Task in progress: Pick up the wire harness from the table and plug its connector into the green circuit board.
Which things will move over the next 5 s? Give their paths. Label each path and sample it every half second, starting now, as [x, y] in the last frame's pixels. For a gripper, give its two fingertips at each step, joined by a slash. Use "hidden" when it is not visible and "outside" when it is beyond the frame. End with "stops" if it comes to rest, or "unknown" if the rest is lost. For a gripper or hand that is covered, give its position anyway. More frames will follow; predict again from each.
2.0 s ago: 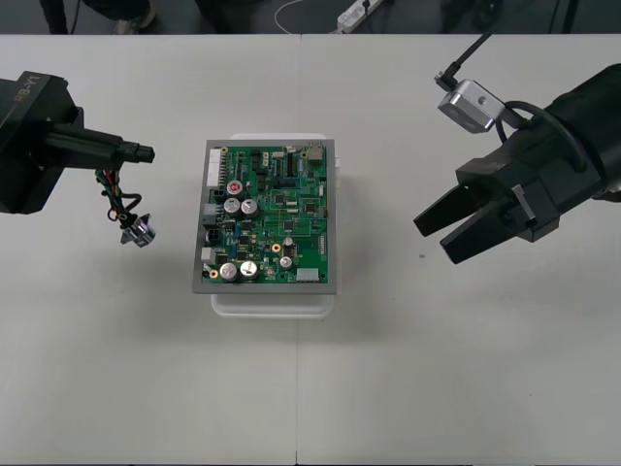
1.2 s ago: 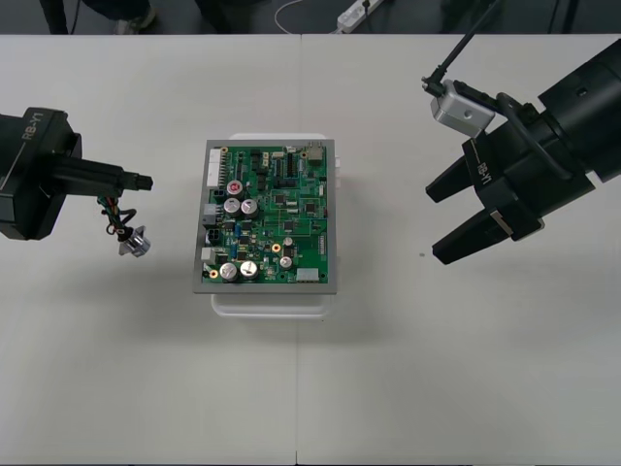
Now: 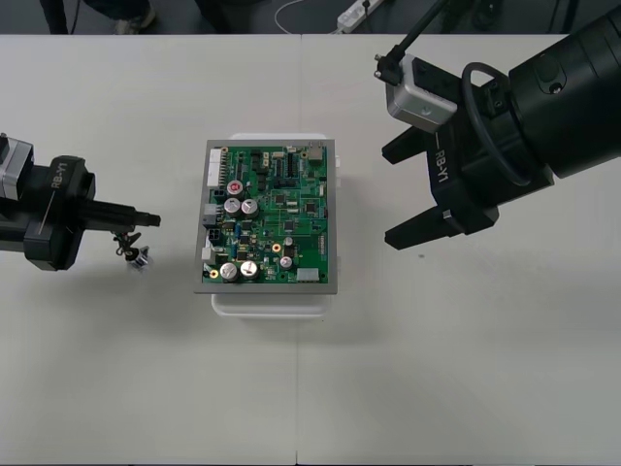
wire harness: [135, 244] [145, 254] [149, 250] [152, 248] [154, 242] [160, 238] [165, 236] [171, 238] [176, 240] stops
robot's left gripper: [129, 225]/[130, 223] [142, 244]/[142, 242] [140, 238]/[141, 237] [146, 235]/[146, 234] [144, 227]/[144, 226] [149, 223]/[149, 222] [153, 219]/[153, 218] [162, 218]/[163, 216] [170, 225]/[170, 224] stops
robot's right gripper: [389, 232]/[385, 158] [375, 226]/[370, 143] [369, 216]/[366, 129] [362, 221]/[361, 132] [357, 236]/[356, 143] [367, 255]/[360, 160] [365, 267]/[357, 176] [366, 264]/[358, 174] [372, 245]/[368, 155] [375, 239]/[371, 147] [376, 236]/[372, 144]

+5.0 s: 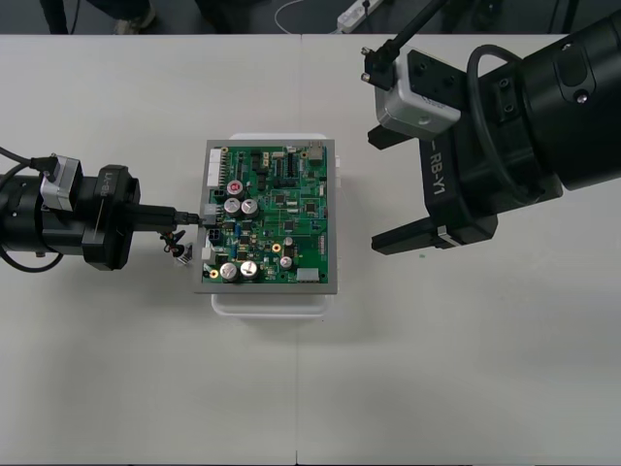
wire harness: [179, 240] [180, 240] [183, 240] [185, 240] [185, 241] [186, 240] [188, 239] [189, 237] stops
robot's left gripper: [171, 225]/[171, 223] [173, 225]/[173, 224] [176, 226]/[176, 224] [177, 227]/[177, 225] [178, 229]/[178, 227] [178, 228]/[178, 226] [179, 227]/[180, 226] [182, 227]/[182, 225] [185, 228]/[185, 226] stops

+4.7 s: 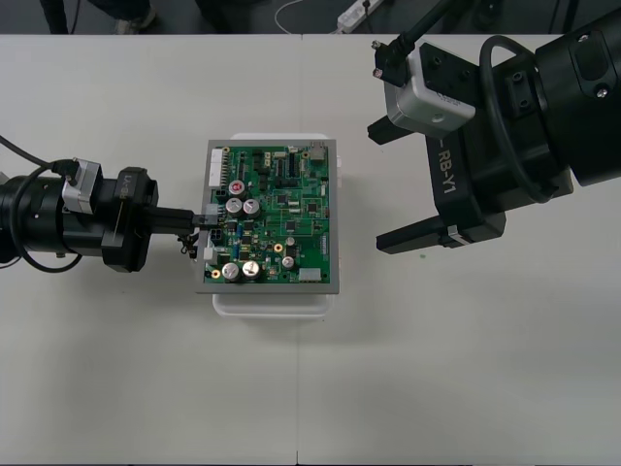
robot's left gripper: [189, 228]/[189, 227] [189, 228]/[189, 227] [183, 252]/[193, 203] [166, 256]/[179, 191] [148, 256]/[162, 191] [130, 262]/[150, 196] [108, 238]/[128, 171] [101, 243]/[120, 172] [94, 228]/[107, 154] [95, 224]/[103, 151] [107, 231]/[116, 155]
robot's right gripper: [380, 235]/[372, 139] [380, 235]/[372, 139] [380, 235]/[372, 139] [382, 232]/[373, 136] [383, 227]/[376, 134] [388, 220]/[379, 129] [414, 231]/[403, 143] [439, 256]/[426, 175] [464, 265]/[453, 186] [492, 272]/[475, 195] [504, 279]/[489, 204]

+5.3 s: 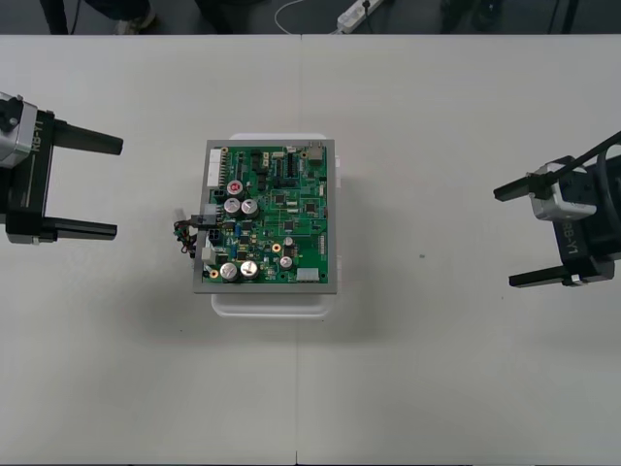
robot's left gripper: [111, 231]/[119, 157] [120, 235]/[128, 161] [131, 248]/[142, 176] stops
robot's right gripper: [509, 272]/[496, 197] [515, 265]/[504, 188] [513, 264]/[506, 190] [526, 254]/[520, 188] [527, 255]/[518, 187] [529, 260]/[514, 183] [528, 259]/[514, 182] [530, 255]/[517, 180] stops

